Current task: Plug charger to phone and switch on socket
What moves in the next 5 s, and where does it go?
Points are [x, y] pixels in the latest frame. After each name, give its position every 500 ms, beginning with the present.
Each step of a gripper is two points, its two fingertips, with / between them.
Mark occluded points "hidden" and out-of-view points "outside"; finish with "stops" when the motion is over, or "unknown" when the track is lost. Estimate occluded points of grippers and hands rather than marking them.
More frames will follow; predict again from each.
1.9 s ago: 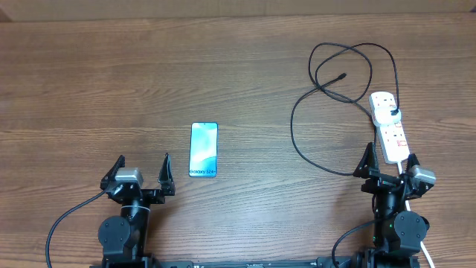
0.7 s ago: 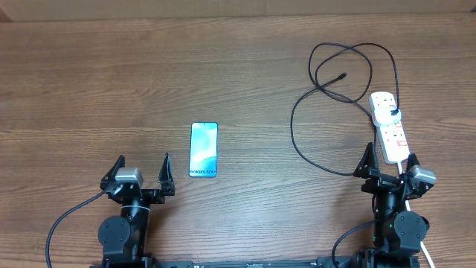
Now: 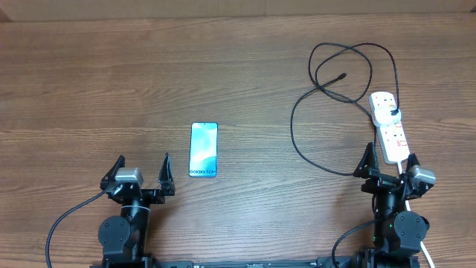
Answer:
robot's left gripper: [123, 157]/[163, 156] [123, 157]/[163, 156] [121, 158]/[161, 156] [120, 158]/[160, 156] [126, 157]/[166, 157] [127, 151]/[169, 155] [147, 124]/[185, 130] [192, 118]/[232, 127] [189, 122]/[227, 131] [183, 130]/[219, 130] [183, 143]/[217, 141]

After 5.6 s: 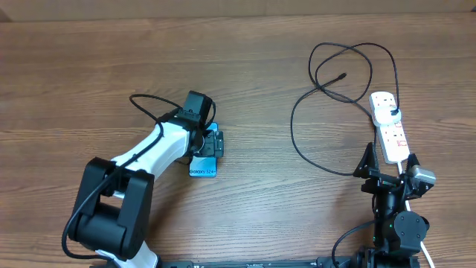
blue-screen smartphone: [204, 150] [202, 150] [201, 151] [201, 151] [201, 151] [201, 151] [201, 151] [201, 151] [205, 152] [216, 153] [226, 155]
robot's left gripper: [181, 147]/[214, 145] [184, 146]/[211, 144] [181, 148]/[214, 145] [182, 150]/[215, 147] [181, 151]/[214, 149] [181, 152]/[213, 150] [183, 153]/[210, 151] [185, 156]/[208, 153] [187, 155]/[207, 153] [195, 155]/[215, 153] [211, 158]/[230, 155]

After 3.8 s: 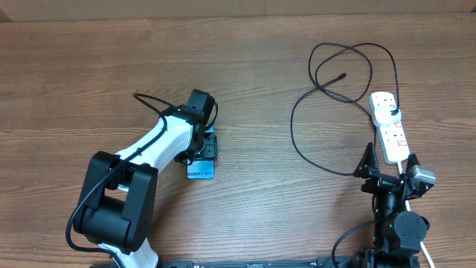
blue-screen smartphone: [201, 151] [211, 153] [222, 154] [234, 154] [250, 148] [263, 142] [268, 139] [268, 137] stops
robot's left gripper: [186, 155]/[207, 153] [190, 155]/[211, 152] [202, 156]/[222, 154] [224, 159]/[241, 156] [241, 153]/[256, 149] [256, 149]/[266, 144] [263, 148]/[270, 139] [264, 144]/[271, 131] stops

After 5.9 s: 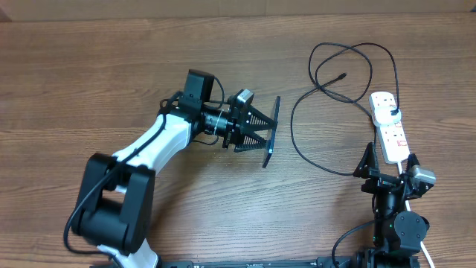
blue-screen smartphone: [271, 132] [272, 126] [270, 122] [268, 118] stops
robot's left gripper: [267, 143]/[274, 129] [269, 138]/[275, 126] [266, 131]/[275, 120] [263, 128]/[273, 119] [259, 124]/[270, 116] [259, 126]/[270, 116] [262, 130]/[272, 118] [262, 131]/[272, 117] stops
robot's right gripper: [372, 145]/[410, 155] [372, 145]/[410, 155] [372, 145]/[410, 155] [372, 145]/[410, 155] [372, 145]/[410, 155] [361, 146]/[398, 151] [313, 177]/[323, 168] [314, 175]/[327, 165] [330, 166]/[353, 168] [337, 173]/[366, 177] [329, 159]/[357, 155]

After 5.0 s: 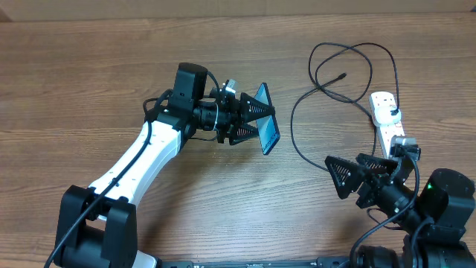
robot's right gripper: [329, 159]/[357, 155] [330, 126]/[359, 124] [315, 147]/[356, 147] [288, 166]/[326, 171] [277, 150]/[314, 160] [257, 143]/[292, 146] [247, 137]/[278, 138] [254, 133]/[279, 135] [260, 133]/[273, 133] [264, 133]/[270, 133] [269, 135]/[269, 135]

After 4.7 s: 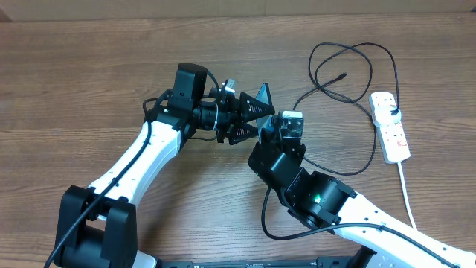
blue-screen smartphone: [266, 118] [272, 114] [274, 115] [271, 124] [268, 132] [261, 137] [250, 139] [239, 141] [237, 142] [236, 142] [216, 138]
robot's left gripper: [260, 130]/[270, 114] [259, 133]/[273, 109] [228, 94]/[236, 73] [170, 125]/[192, 104] [129, 159]/[162, 139] [174, 159]/[196, 142] [206, 147]/[213, 129] [237, 143]/[241, 133] [241, 139]/[242, 134] [241, 137]/[241, 137] [216, 136]/[216, 135]
robot's right gripper: [266, 133]/[269, 133] [269, 135]/[269, 135] [305, 125]/[305, 125] [355, 152]/[355, 152] [291, 138]/[291, 138] [258, 151]/[258, 151] [257, 148]/[257, 148] [246, 154]/[246, 154] [248, 152]/[248, 152] [247, 151]/[245, 156] [246, 150]/[247, 163]

